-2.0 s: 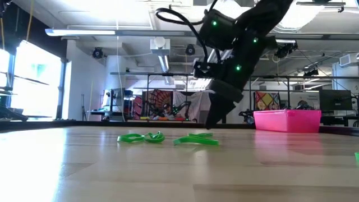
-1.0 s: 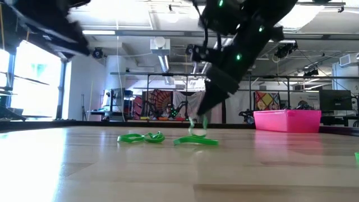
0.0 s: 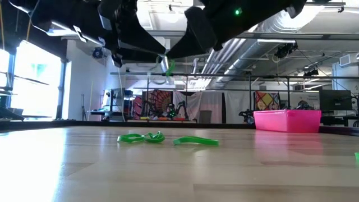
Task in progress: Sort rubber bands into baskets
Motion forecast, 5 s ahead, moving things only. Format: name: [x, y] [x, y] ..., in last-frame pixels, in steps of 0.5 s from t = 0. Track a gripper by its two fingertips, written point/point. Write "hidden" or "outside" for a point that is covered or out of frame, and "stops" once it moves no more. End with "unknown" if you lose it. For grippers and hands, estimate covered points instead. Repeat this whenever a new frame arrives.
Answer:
green rubber band: [160, 68] [155, 63] [145, 67] [51, 35] hidden hidden hidden hidden hidden hidden hidden
robot's left gripper: [163, 60]/[166, 52] [164, 57]/[164, 52] [162, 60]/[162, 60] [61, 15]/[61, 15] outside outside outside outside [34, 37]/[17, 17] [66, 51]/[53, 36] [80, 66]/[69, 55]
robot's right gripper: [169, 56]/[169, 56] [166, 47]/[166, 47] [168, 47]/[174, 47] [177, 68]/[178, 68] [178, 72]/[178, 72] [182, 90]/[182, 90] [199, 106]/[198, 106] [214, 115]/[205, 116] [212, 143]/[208, 140] [191, 130]/[191, 131] [185, 125]/[185, 125]

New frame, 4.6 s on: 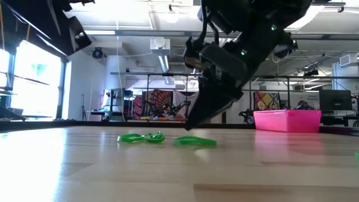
green rubber band: [195, 141] [194, 139] [193, 137] [197, 139] [198, 140] [198, 140] [178, 125] [153, 95] [137, 84] [105, 77] hidden
robot's left gripper: [68, 52]/[54, 37] [81, 70]/[70, 59] [92, 79]/[82, 71] [118, 74]/[114, 68] [139, 69]/[137, 62] [139, 80]/[138, 75] [138, 78]/[133, 71] [157, 80]/[154, 72] [140, 95]/[139, 94] [99, 90]/[99, 90] outside
robot's right gripper: [188, 128]/[188, 128] [190, 129]/[190, 129] [202, 139]/[201, 138] [195, 121]/[195, 121] [192, 104]/[192, 104] [214, 138]/[212, 135] [200, 130]/[199, 130] [160, 78]/[160, 78] [157, 70]/[157, 70] [156, 67]/[162, 71] [157, 69]/[163, 73]

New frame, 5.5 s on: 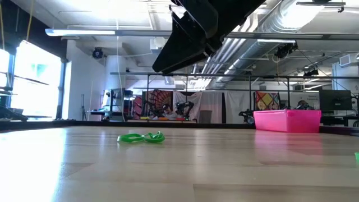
twisted green rubber band: [154, 137] [154, 135] [153, 132] [151, 125] [146, 98] [140, 71] [136, 54] [136, 54] [136, 54] [137, 54] [114, 53]
robot's left gripper: outside outside outside [40, 35]/[24, 23] [121, 52]/[110, 39] [144, 61]/[139, 49] [134, 79]/[128, 75] [129, 76]/[128, 75] [130, 81]/[125, 71] [144, 73]/[139, 57] [141, 74]/[141, 74]
robot's right gripper: [156, 69]/[164, 71] [154, 109]/[160, 110] [160, 138]/[166, 138] [161, 118]/[161, 118] [150, 68]/[150, 68] [143, 50]/[143, 50] stops

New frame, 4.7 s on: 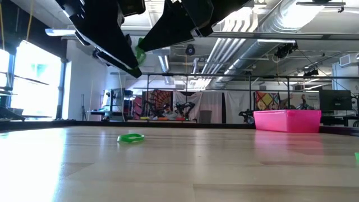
twisted green rubber band: [139, 54] [97, 53] [64, 52] hidden hidden hidden hidden hidden hidden hidden hidden
robot's left gripper: [140, 75]/[136, 67] [132, 81]/[132, 81] [47, 55]/[47, 55] outside outside outside outside [55, 63]/[50, 62] [104, 91]/[104, 91] [121, 115]/[116, 116] [126, 146]/[116, 150]
robot's right gripper: [143, 47]/[143, 47] [145, 51]/[146, 51] [145, 55]/[153, 55] [144, 56]/[153, 55] [147, 60]/[155, 59] [147, 62]/[155, 61] [147, 62]/[155, 62] [161, 71]/[166, 70] [180, 94]/[180, 94] [185, 93]/[185, 93] [185, 93]/[185, 93]

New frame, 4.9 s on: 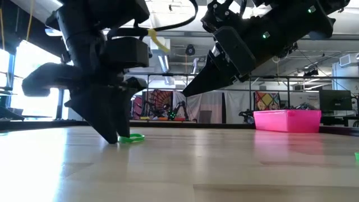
robot's left gripper: [125, 144]/[115, 148] [119, 145]/[118, 145] [78, 77]/[78, 77] outside outside outside outside [50, 50]/[32, 39] [77, 57]/[63, 48] [110, 39]/[100, 30] [151, 52]/[145, 46]
robot's right gripper: [185, 93]/[185, 93] [185, 93]/[185, 93] [188, 97]/[188, 97] [187, 97]/[187, 97] [188, 98]/[188, 98] [187, 98]/[187, 98] [230, 94]/[228, 97] outside/[356, 127] outside outside [312, 118]/[311, 118]

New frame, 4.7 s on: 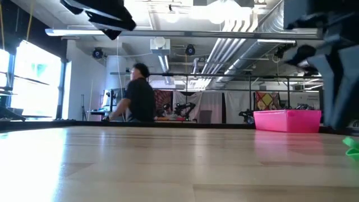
green rubber band: [353, 144] [354, 145] [355, 146] [341, 142] [281, 107] [234, 75] [210, 57] [188, 57] [167, 58] [154, 58] hidden
robot's left gripper: [132, 26]/[125, 17] [158, 66]/[153, 61] [161, 65]/[157, 60] [162, 65]/[159, 60] [172, 53]/[171, 47] [184, 60]/[186, 46] [195, 58]/[199, 39] [196, 55]/[196, 51] [185, 62]/[185, 62] [65, 13]/[64, 13] outside
robot's right gripper: [337, 131]/[336, 131] [348, 128]/[344, 128] outside/[358, 154] outside [268, 102]/[268, 102] [210, 60]/[210, 60] [203, 54]/[203, 54] [199, 50]/[199, 50] [197, 52]/[200, 52] [198, 54]/[203, 53] [203, 66]/[206, 64]

